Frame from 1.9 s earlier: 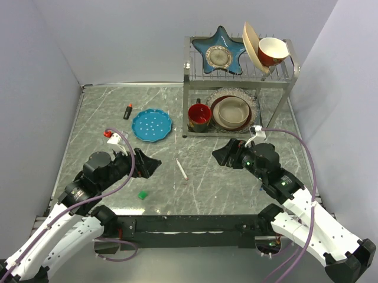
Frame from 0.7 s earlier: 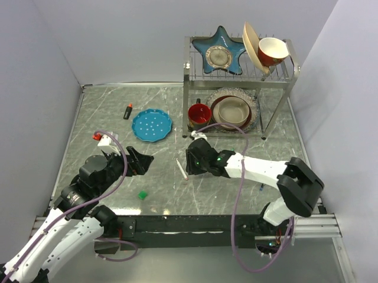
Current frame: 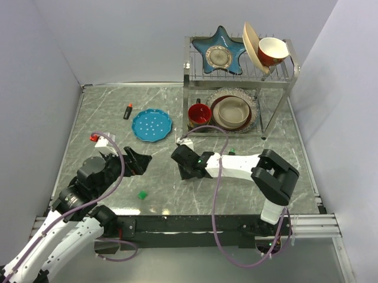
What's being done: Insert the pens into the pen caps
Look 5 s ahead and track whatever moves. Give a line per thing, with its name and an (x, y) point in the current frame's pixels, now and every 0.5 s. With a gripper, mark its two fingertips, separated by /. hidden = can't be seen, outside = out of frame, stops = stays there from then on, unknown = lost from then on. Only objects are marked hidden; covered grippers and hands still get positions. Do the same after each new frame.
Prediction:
white pen: hidden hidden hidden (170, 166) (168, 170) (169, 173) (168, 174) (172, 171) (179, 168) (185, 169) (187, 169)
robot's left gripper: (133, 156)/(150, 155) (131, 155)/(148, 155) (145, 161)/(158, 157) (157, 159)/(167, 156) (168, 160)/(169, 160) (170, 165)/(171, 165) (170, 167)/(170, 167) (146, 162)/(156, 153) (100, 171)/(106, 153) (88, 191)/(88, 175) (83, 194)/(81, 178)
robot's right gripper: (183, 174)/(187, 173) (185, 175)/(187, 174) (180, 173)/(182, 173) (173, 175)/(174, 175) (170, 176)/(171, 175) (167, 185)/(171, 183) (166, 185)/(166, 185) (170, 184)/(171, 183) (176, 181)/(177, 180) (183, 183)/(184, 182) (185, 183)/(186, 182)

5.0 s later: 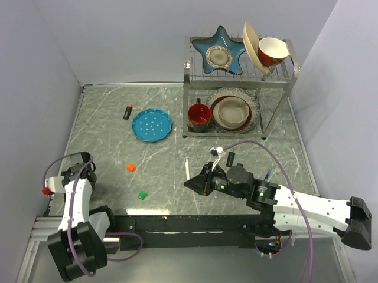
white pen: (187, 169) (186, 169) (190, 168) (193, 166) (193, 166) (202, 162) (219, 155) (227, 156) (230, 157) (231, 156) (234, 155)
robot's left gripper: (83, 194)/(81, 179) (87, 198)/(85, 185) (87, 192)/(87, 191) (87, 191)/(87, 190) (100, 177)/(100, 177) (122, 158)/(123, 157) (156, 156)/(157, 156) (163, 175)/(163, 176) (161, 174)/(164, 180) (153, 144)/(170, 158) (141, 145)/(156, 137)
robot's right gripper: (185, 183)/(186, 182) (184, 182)/(185, 182) (187, 181)/(188, 180) (190, 178)/(191, 177) (190, 179)/(191, 178) (195, 174)/(197, 173) (211, 166)/(213, 165) (218, 167)/(219, 166) (221, 167)/(222, 167) (222, 167)/(223, 167) (226, 165)/(227, 165)

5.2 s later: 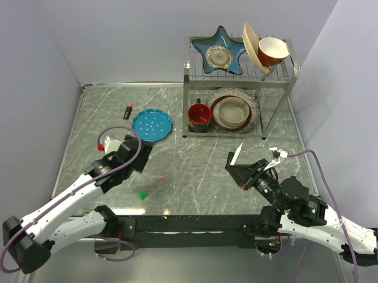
white pen: (236, 155) (236, 156) (237, 156) (239, 156) (239, 156) (239, 157) (239, 157) (237, 157) (218, 161) (183, 168) (162, 171)
pink pen cap: (162, 177) (162, 177) (162, 177) (162, 176) (164, 175) (164, 175) (164, 175) (165, 175) (164, 165) (159, 148) (152, 148)
robot's left gripper: (146, 157)/(153, 143) (158, 175)/(163, 162) (162, 182)/(166, 170) (159, 180)/(162, 172) (158, 175)/(160, 171) (156, 178)/(159, 170) (161, 177)/(163, 171) (162, 176)/(163, 175) (166, 166)/(166, 166) (155, 139)/(155, 139) (151, 145)/(151, 145)
robot's right gripper: (226, 165)/(227, 165) (226, 166)/(227, 166) (229, 166)/(230, 166) (229, 166)/(230, 166) (229, 167)/(230, 166) (229, 167)/(231, 166) (229, 167)/(230, 166) (230, 167)/(231, 167) (213, 172)/(214, 171) (180, 184)/(181, 183) (161, 184)/(162, 183)

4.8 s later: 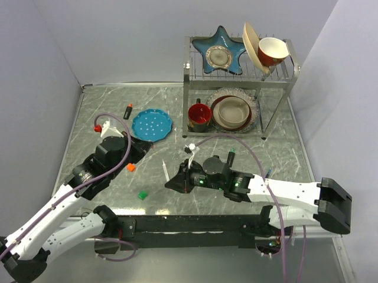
white pen: (166, 172) (160, 171) (158, 171) (157, 170) (158, 171) (157, 172) (158, 174) (158, 178) (159, 179) (163, 178) (161, 171)
pink pen cap: (152, 146) (153, 150) (153, 154) (153, 157) (154, 159) (154, 160) (154, 162) (154, 167) (156, 168) (159, 168) (156, 161)
robot's left gripper: (151, 143)/(151, 143) (151, 148)/(151, 147) (152, 151)/(152, 151) (151, 153)/(151, 153) (155, 159)/(155, 158) (156, 162)/(156, 162) (150, 161)/(155, 166) (154, 159)/(160, 163) (154, 159)/(157, 162) (162, 162)/(162, 162) (156, 155)/(156, 155)
robot's right gripper: (166, 184)/(167, 183) (160, 185)/(161, 184) (158, 184)/(159, 183) (158, 184)/(159, 183) (159, 184)/(160, 183) (159, 188)/(160, 186) (157, 189)/(158, 187) (158, 193)/(158, 191) (158, 194)/(158, 192) (164, 191)/(165, 190) (163, 181)/(164, 180)

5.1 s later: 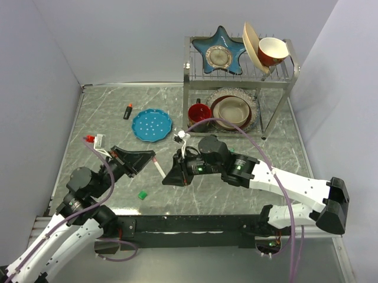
white pen: (160, 169) (162, 167) (161, 165) (164, 165) (172, 171) (179, 180) (185, 183) (194, 182) (202, 183) stops
pink pen cap: (154, 159) (157, 157) (157, 156) (159, 155) (166, 159) (177, 168) (184, 171) (193, 171) (201, 171) stops
robot's left gripper: (155, 153)/(155, 153) (157, 152)/(157, 152) (159, 152)/(159, 152) (156, 148)/(156, 148) (163, 151)/(163, 151) (177, 164)/(177, 164) (180, 166)/(182, 166) (165, 150)/(179, 148) (111, 108)/(128, 99) (115, 109)/(129, 106) (122, 112)/(132, 111)
robot's right gripper: (163, 180)/(164, 178) (164, 177)/(165, 176) (164, 177)/(165, 176) (163, 173)/(164, 171) (183, 167)/(191, 160) (201, 165)/(213, 159) (205, 165)/(217, 159) (210, 167)/(222, 160) (209, 170)/(220, 165) (205, 171)/(215, 166) (205, 171)/(215, 166)

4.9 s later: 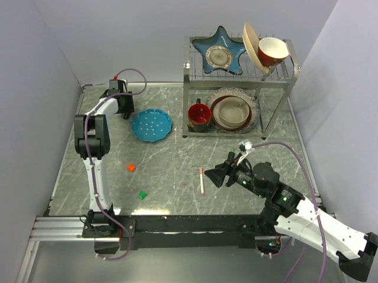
black highlighter with orange tip: (128, 111) (126, 112) (125, 117) (131, 118) (157, 144) (157, 146) (166, 152) (175, 158) (193, 159) (216, 157) (226, 156)
robot's left gripper: (122, 112)/(132, 111) (125, 109)/(129, 109) (121, 116)/(126, 114) (129, 113)/(133, 111) (156, 142)/(159, 140) (155, 143)/(158, 141) (155, 146)/(157, 144) (139, 143)/(152, 137) (130, 139)/(146, 147) (136, 155)/(141, 170) (131, 160)/(134, 173)
robot's right gripper: (205, 171)/(215, 166) (205, 171)/(215, 166) (206, 168)/(216, 162) (196, 168)/(205, 164) (161, 165)/(172, 161) (151, 153)/(158, 151) (156, 154)/(156, 154) (164, 161)/(166, 160) (193, 163)/(195, 163) (215, 162)/(216, 161) (221, 160)/(223, 159)

